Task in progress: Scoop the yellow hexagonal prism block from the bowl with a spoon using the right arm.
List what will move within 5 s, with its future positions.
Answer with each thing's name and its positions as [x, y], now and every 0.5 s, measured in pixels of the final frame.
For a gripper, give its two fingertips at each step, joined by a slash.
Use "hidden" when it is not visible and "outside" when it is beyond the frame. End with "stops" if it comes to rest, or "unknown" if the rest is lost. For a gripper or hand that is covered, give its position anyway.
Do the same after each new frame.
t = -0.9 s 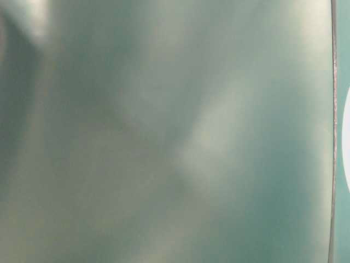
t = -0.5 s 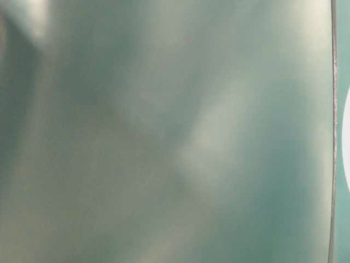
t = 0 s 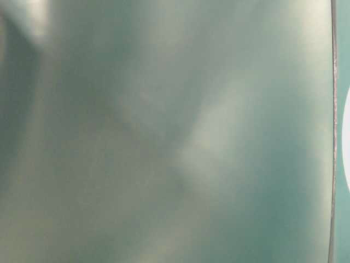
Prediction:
red plastic spoon: hidden hidden hidden hidden hidden hidden hidden hidden hidden [310, 39] [325, 63]
robot gripper: outside outside outside outside outside outside outside outside outside [291, 20]/[297, 14] [311, 52]/[316, 47]

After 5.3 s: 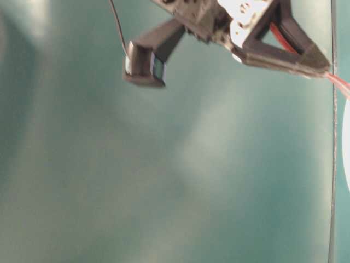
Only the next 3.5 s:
red plastic spoon: [336, 81] [348, 67] [349, 70] [348, 92] [347, 113] [336, 122] [298, 117] [255, 108]
yellow hexagonal prism block: hidden hidden hidden hidden hidden [345, 175] [305, 162] [257, 147]
robot gripper: [325, 76]/[329, 70] [349, 75]/[349, 69] outside [349, 112]/[349, 107] [349, 120]/[349, 116] [329, 116]/[332, 111] [289, 105]/[294, 101] [247, 94]/[252, 91]

